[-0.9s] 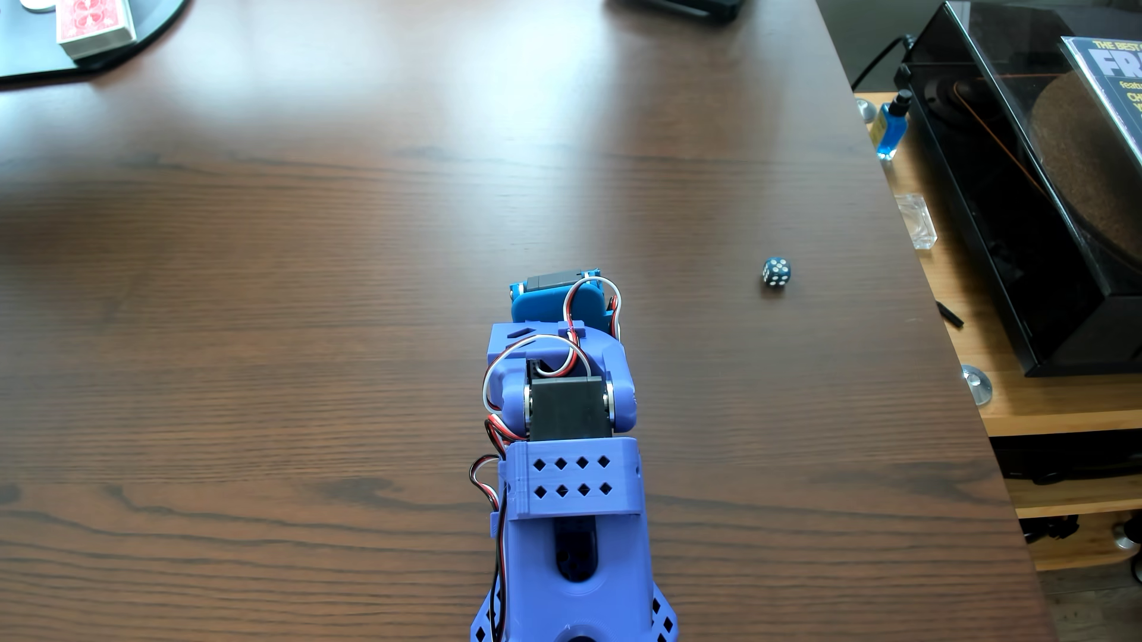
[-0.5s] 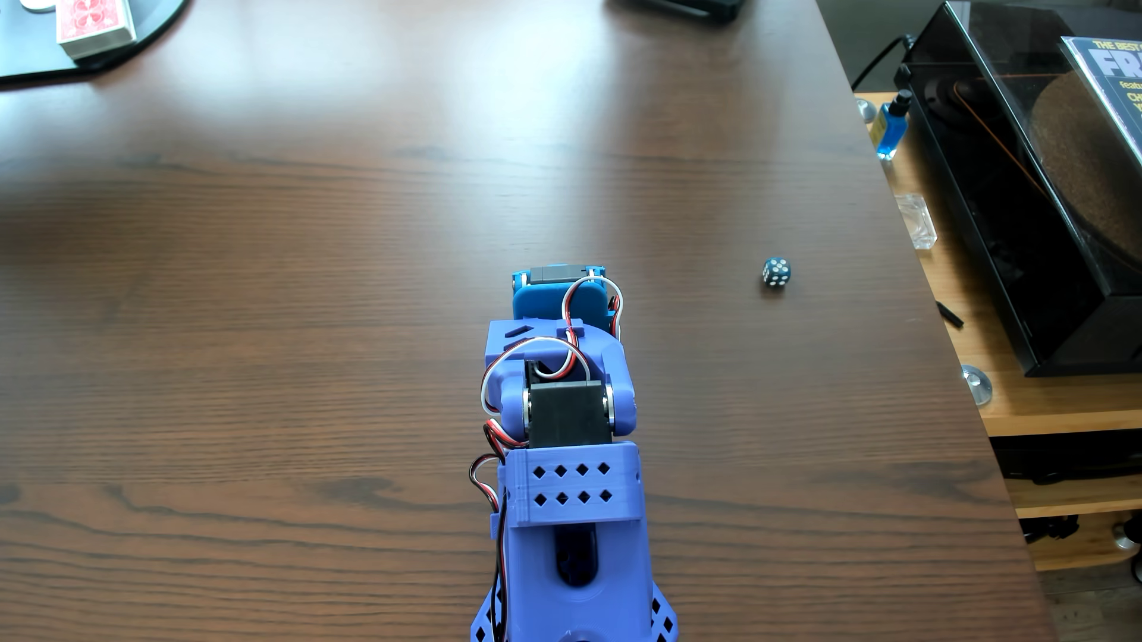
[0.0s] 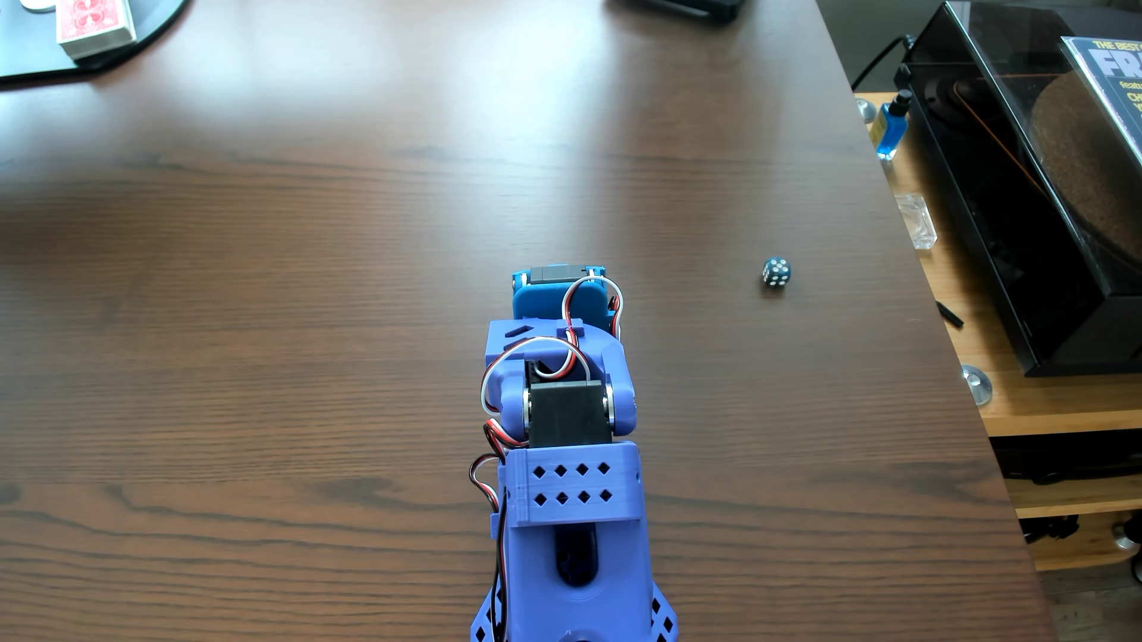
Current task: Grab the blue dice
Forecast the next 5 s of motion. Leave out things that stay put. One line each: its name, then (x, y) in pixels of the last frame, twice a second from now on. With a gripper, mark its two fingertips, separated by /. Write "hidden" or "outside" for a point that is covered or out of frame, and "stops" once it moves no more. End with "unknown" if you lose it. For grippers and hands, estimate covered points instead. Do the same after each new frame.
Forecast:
blue robot gripper: (562, 307)/(562, 317) (571, 221)/(578, 271) (628, 116)/(648, 178) (724, 203)/(751, 251) (757, 228)/(794, 268) (755, 240)/(790, 276) (754, 252)/(787, 285) (762, 260)/(787, 284) (769, 260)/(791, 282) (737, 220)/(758, 242) (602, 99)/(612, 123)

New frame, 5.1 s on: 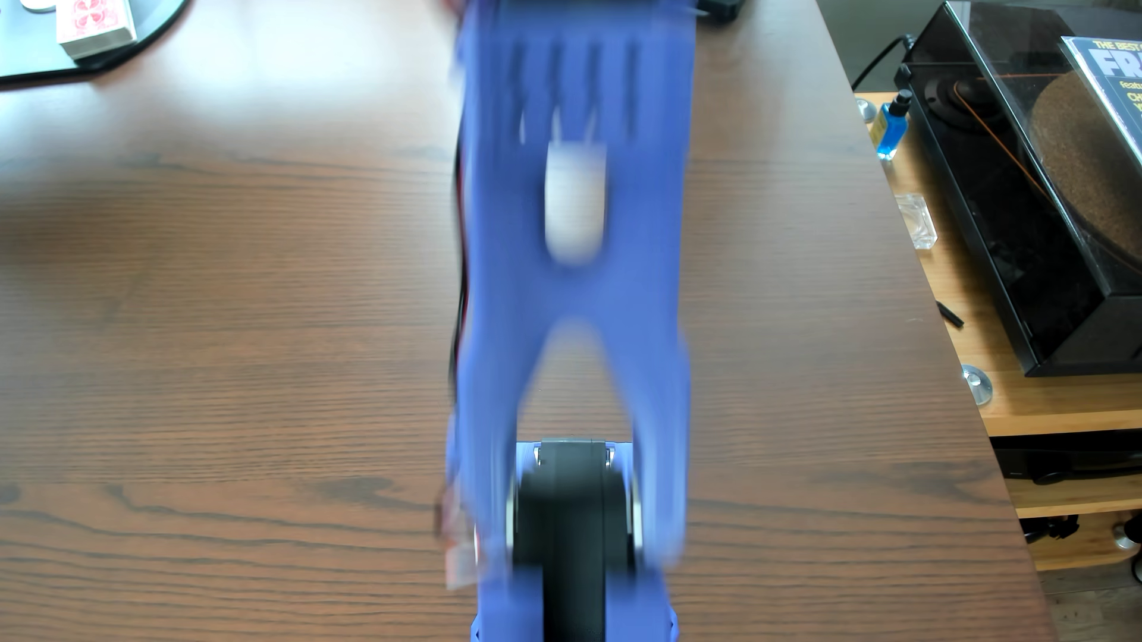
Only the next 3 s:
blue robot gripper: (571, 71)/(578, 96) (567, 103)/(569, 132) (562, 57)/(571, 130) (557, 89)/(571, 173) (566, 214)/(567, 234) (563, 320)/(565, 333) (556, 345)/(558, 358)

